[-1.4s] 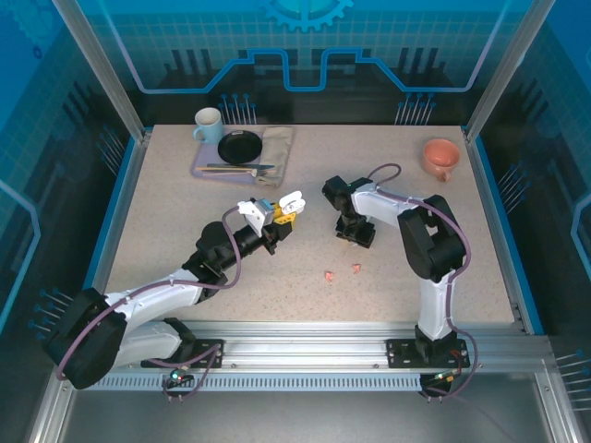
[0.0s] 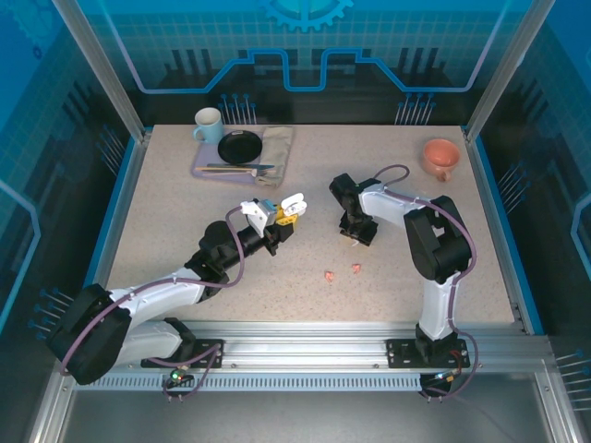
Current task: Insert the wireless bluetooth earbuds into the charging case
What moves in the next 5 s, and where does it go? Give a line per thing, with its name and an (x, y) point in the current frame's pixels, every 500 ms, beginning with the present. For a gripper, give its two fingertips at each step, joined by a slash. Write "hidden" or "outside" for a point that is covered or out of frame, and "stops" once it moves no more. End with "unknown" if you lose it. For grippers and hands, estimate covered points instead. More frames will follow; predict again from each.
white charging case: (294, 206) (294, 206) (294, 206) (294, 205) (294, 205) (298, 205) (306, 201) (317, 187) (319, 185) stops
robot's left gripper: (291, 210)/(296, 215) (291, 210)/(296, 215) (291, 210)/(296, 215) (291, 210)/(296, 215) (291, 210)/(295, 215) (293, 212)/(297, 217) (306, 203)/(310, 209) (316, 190)/(321, 196) stops
robot's right gripper: (353, 236)/(364, 242) (353, 236)/(363, 242) (352, 237)/(362, 242) (352, 237)/(360, 241) (354, 237)/(361, 240) (358, 210)/(366, 214) (360, 172)/(369, 174) (336, 158)/(345, 156) (327, 169)/(334, 166) (328, 175)/(336, 171) (330, 175)/(337, 172)

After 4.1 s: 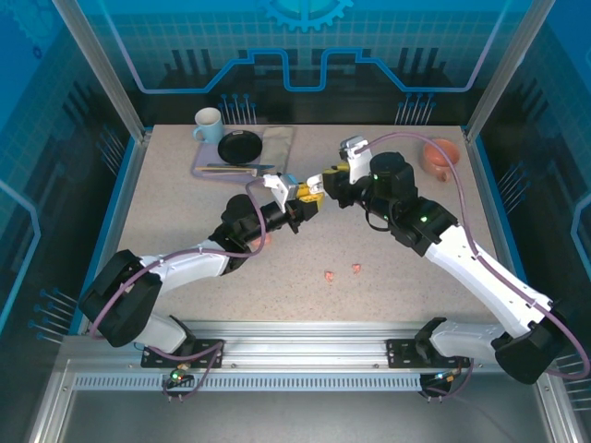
white earbud: hidden hidden hidden hidden hidden hidden hidden hidden (330, 190) (337, 196) (340, 198)
white charging case: (319, 185) (319, 185) (321, 184) (322, 185) (322, 186) (322, 185) (322, 185) (322, 185) (325, 188) (331, 195) (334, 196)
robot's left gripper: (318, 189)/(322, 195) (318, 190)/(322, 196) (318, 189)/(323, 194) (319, 190)/(323, 195) (320, 191)/(324, 197) (320, 191)/(325, 196) (320, 190)/(325, 195) (321, 189)/(325, 194) (322, 190)/(326, 196) (329, 199)/(332, 205) (332, 198)/(336, 204)
robot's right gripper: (325, 173)/(333, 169) (329, 176)/(336, 173) (330, 175)/(337, 172) (329, 176)/(335, 173) (328, 181)/(335, 177) (326, 184)/(334, 178) (324, 184)/(339, 175) (327, 175)/(347, 165) (339, 152)/(361, 149) (320, 164)/(335, 165) (321, 177)/(333, 177)

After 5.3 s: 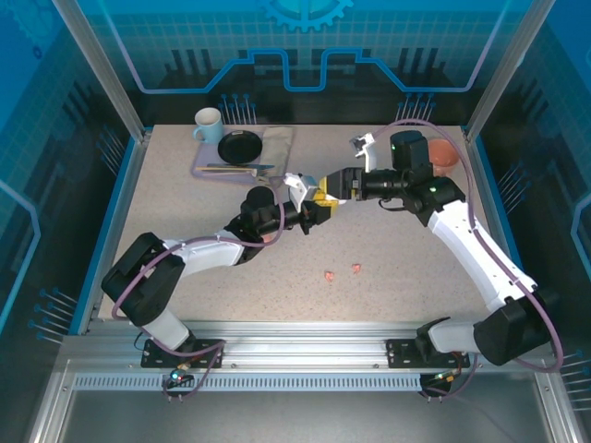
robot's left gripper: (332, 197)/(336, 202) (331, 183)/(336, 186) (339, 196)/(344, 195) (331, 204)/(344, 201) (307, 195)/(334, 192) (207, 192)/(239, 180) (175, 218)/(197, 193) (182, 221)/(204, 197) (186, 221)/(208, 197) (190, 222)/(212, 198) (193, 221)/(214, 198)
robot's right gripper: (321, 185)/(332, 184) (356, 188)/(372, 194) (369, 206)/(386, 214) (368, 208)/(386, 217) (368, 212)/(389, 220) (284, 203)/(309, 202) (254, 233)/(278, 228) (250, 241)/(274, 234) (251, 244)/(272, 234) (252, 252)/(273, 240) (255, 252)/(273, 239)

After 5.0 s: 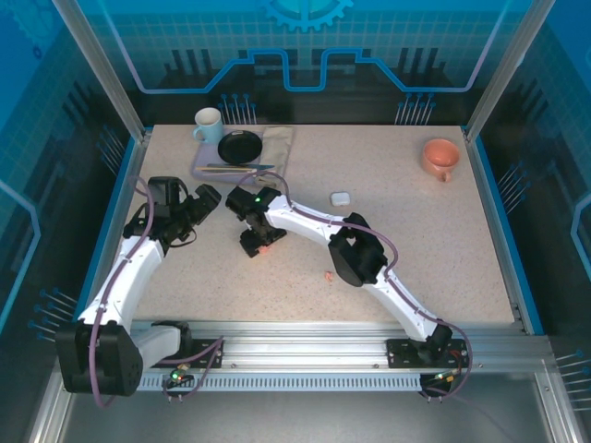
pink charging case: (263, 245) (263, 246) (263, 245) (273, 245) (302, 226) (311, 217) (314, 213) stops
robot's left gripper: (193, 221)/(214, 198) (194, 220)/(215, 196) (194, 219)/(215, 196) (197, 217)/(217, 194) (233, 223)/(253, 206) (278, 226)/(290, 220) (298, 215)/(309, 210) (304, 215)/(313, 210) (303, 214)/(312, 209) (307, 212)/(315, 208) (310, 209)/(317, 205)
robot's right gripper: (255, 252)/(273, 239) (254, 252)/(271, 239) (254, 252)/(270, 237) (259, 250)/(273, 239) (294, 223)/(311, 223) (314, 208)/(327, 221) (307, 200)/(316, 215) (311, 204)/(319, 219) (313, 200)/(321, 215) stops

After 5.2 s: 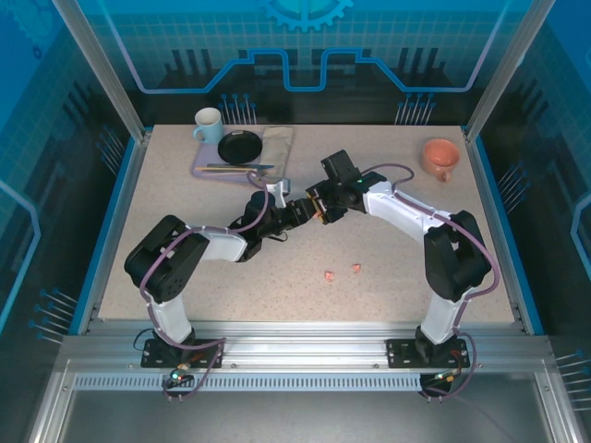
pink charging case: (317, 209) (316, 205) (315, 201) (315, 199) (314, 205) (315, 207) (315, 201) (316, 199) (317, 198) (317, 196) (319, 189)
robot's left gripper: (311, 208)/(317, 206) (312, 208)/(316, 206) (313, 207)/(316, 206) (312, 201)/(316, 200) (311, 206)/(315, 205) (312, 207)/(315, 207) (312, 200)/(315, 200) (313, 201)/(316, 201) (314, 198)/(318, 198) (315, 198)/(318, 198) (313, 195)/(321, 194)
robot's right gripper: (311, 198)/(319, 214) (312, 198)/(320, 214) (344, 156)/(359, 178) (328, 198)/(343, 203) (321, 196)/(334, 200) (319, 203)/(332, 206) (335, 206)/(347, 212) (333, 203)/(338, 205) (328, 201)/(332, 203) (323, 201)/(326, 202) (324, 196)/(324, 196)

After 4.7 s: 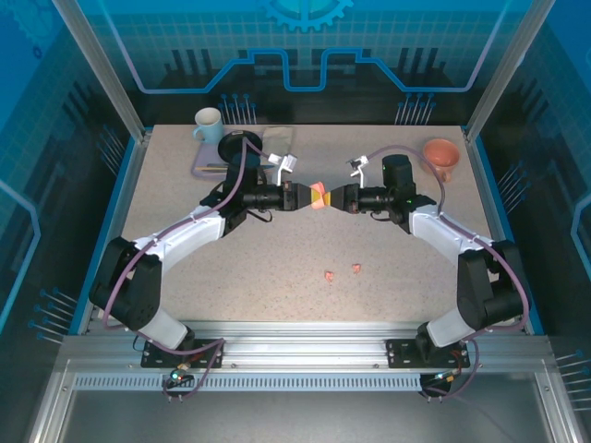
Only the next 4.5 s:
pink charging case: (318, 195) (320, 185) (320, 185) (312, 198) (313, 201) (309, 205) stops
robot's left gripper: (315, 197)/(318, 197) (308, 191)/(320, 191) (295, 182)/(307, 186) (297, 197)/(307, 199) (298, 208)/(306, 208) (301, 208)/(307, 207) (303, 209)/(307, 208) (303, 212)/(306, 210) stops
robot's right gripper: (323, 200)/(324, 200) (325, 188)/(325, 188) (330, 187)/(330, 187) (317, 198)/(317, 198) (324, 199)/(324, 199) (317, 205)/(317, 205) (316, 202)/(316, 202) (315, 202)/(315, 202) (315, 201)/(315, 201) (320, 187)/(329, 180)

